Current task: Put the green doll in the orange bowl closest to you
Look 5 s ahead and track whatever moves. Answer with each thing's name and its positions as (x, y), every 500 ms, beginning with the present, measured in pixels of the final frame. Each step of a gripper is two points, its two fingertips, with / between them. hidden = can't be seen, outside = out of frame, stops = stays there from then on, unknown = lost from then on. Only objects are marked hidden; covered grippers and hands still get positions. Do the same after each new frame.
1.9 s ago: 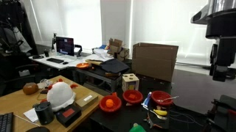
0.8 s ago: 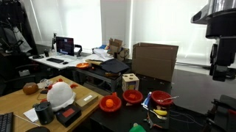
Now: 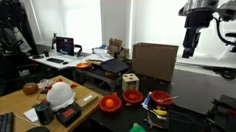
gripper: (188, 56)/(185, 58) (168, 57)/(162, 59) (158, 69)/(151, 71) (154, 82)/(147, 85) (148, 91)/(140, 96) (144, 102)/(137, 107) (141, 113)/(134, 118) (141, 120)/(134, 125) (142, 124)/(135, 129) (143, 127)/outside (143, 130)/outside

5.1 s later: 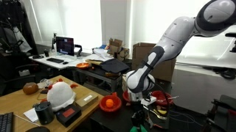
green plush doll: (139, 131) (140, 121) (141, 110) (148, 100) (161, 90) (173, 81) (168, 74) (163, 74) (166, 82) (166, 89) (163, 89)
gripper: (143, 130)/outside (140, 127)/(139, 128) (138, 109)/(137, 109) (148, 95)/(147, 95) (164, 83)/(163, 83) (176, 78)/(175, 79) (171, 72)/(169, 72) (163, 70)/(162, 70) (167, 79)/(166, 80) (168, 87)/(166, 87) (164, 86)/(163, 87)

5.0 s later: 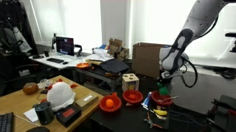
green plush doll: (163, 89) (160, 91) (161, 92) (162, 94) (163, 96) stops
gripper: (164, 86)/(163, 87) (161, 89)/(160, 89) (162, 89)/(161, 90) (164, 91)/(162, 92) (167, 90)/(162, 92) (164, 84)/(155, 87) (162, 77)/(153, 81) (160, 59)/(151, 63) (157, 42)/(147, 45) (158, 37)/(148, 38) (161, 34)/(150, 36)

